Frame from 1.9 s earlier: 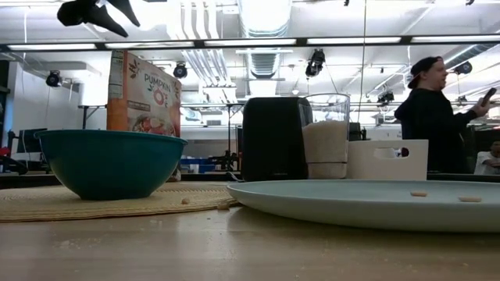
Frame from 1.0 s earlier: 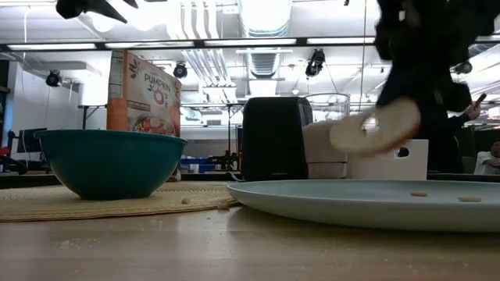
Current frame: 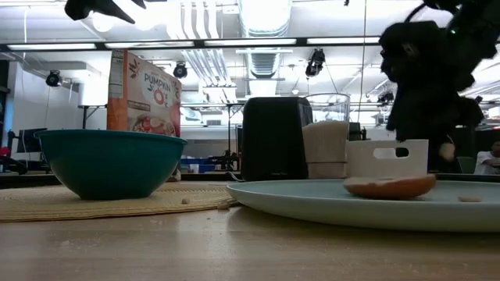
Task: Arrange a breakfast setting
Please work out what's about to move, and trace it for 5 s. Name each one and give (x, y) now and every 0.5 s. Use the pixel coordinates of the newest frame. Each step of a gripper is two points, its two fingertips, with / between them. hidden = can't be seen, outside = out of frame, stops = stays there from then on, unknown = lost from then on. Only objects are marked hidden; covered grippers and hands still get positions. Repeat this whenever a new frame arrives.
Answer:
robot's left gripper: (134, 22)/(144, 12) (140, 19)/(150, 7) (149, 21)/(159, 10) stops
robot's right gripper: (389, 125)/(397, 133) (363, 102)/(383, 109) (350, 137)/(372, 142) (341, 148)/(363, 152) (343, 156)/(365, 159) (349, 158)/(361, 160) (353, 133)/(360, 135) (357, 146)/(372, 148) (355, 152)/(378, 152) (360, 160)/(379, 157) (361, 169)/(376, 167)

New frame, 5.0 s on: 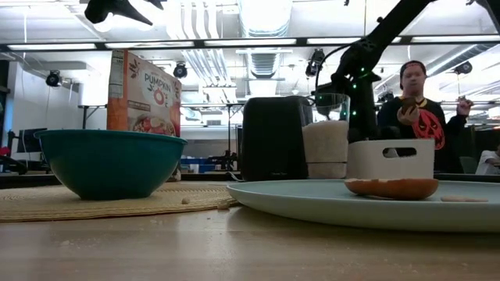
dark red apple: hidden hidden hidden (484, 66) (461, 116) (464, 153) (471, 167) stops
robot's left gripper: (151, 24)/(162, 13) (151, 24)/(162, 13) (158, 7)/outside outside outside/(11, 6) outside outside outside outside outside outside
robot's right gripper: (361, 169)/(376, 167) (358, 130)/(371, 131) (358, 31)/(376, 45) (492, 56)/outside (448, 139)/(467, 140) (417, 147)/(439, 147) (400, 96)/(422, 109) (364, 12)/(389, 42) (363, 28)/(389, 54) (364, 28)/(388, 54) (360, 29)/(384, 54)

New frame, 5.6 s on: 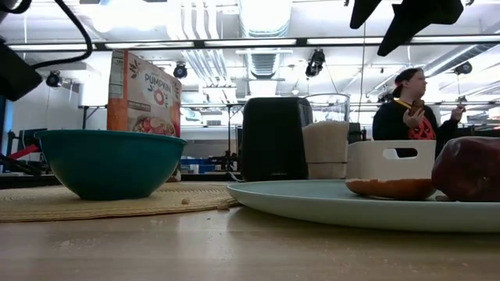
robot's left gripper: outside outside outside outside outside outside outside outside outside (81, 68)/(79, 64) (87, 145)/(76, 142)
robot's right gripper: (357, 29)/(380, 53) (351, 29)/(375, 53) (351, 30)/(375, 53) (349, 30)/(373, 52) (347, 30)/(371, 52) (345, 31)/(369, 52) (345, 31)/(369, 52) (344, 32)/(368, 53) (340, 34)/(364, 54) (341, 8)/(359, 30) (329, 20)/(349, 35)

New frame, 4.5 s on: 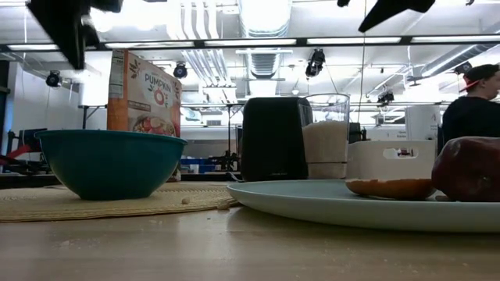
metal spoon: hidden hidden hidden hidden hidden hidden (100, 120) (82, 135) hidden hidden hidden
robot's left gripper: (81, 68)/(79, 64) (87, 145)/(76, 142) (97, 172)/(84, 171) (91, 187)/(78, 186) (88, 183)/(87, 183) (134, 113)/(134, 113) (116, 128)/(116, 128) (94, 148)/(95, 148) (87, 154)/(92, 152) (148, 47)/(148, 43) outside
robot's right gripper: (341, 8)/(359, 30) (329, 20)/(349, 35) (322, 30)/(341, 43) (322, 30)/(341, 43) (322, 30)/(341, 43) (321, 30)/(340, 43) (321, 29)/(339, 42) (321, 29)/(339, 42) (321, 29)/(339, 42) (309, 10)/(323, 26) outside/(330, 15)

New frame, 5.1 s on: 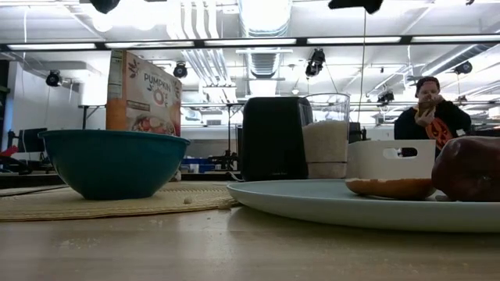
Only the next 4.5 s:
robot's left gripper: outside outside (123, 40)/(123, 39) (130, 75)/(130, 75) (133, 89)/(132, 88) (133, 94)/(133, 93) stops
robot's right gripper: outside/(329, 5) outside outside (387, 50)/(385, 60) (384, 83)/(385, 90) stops

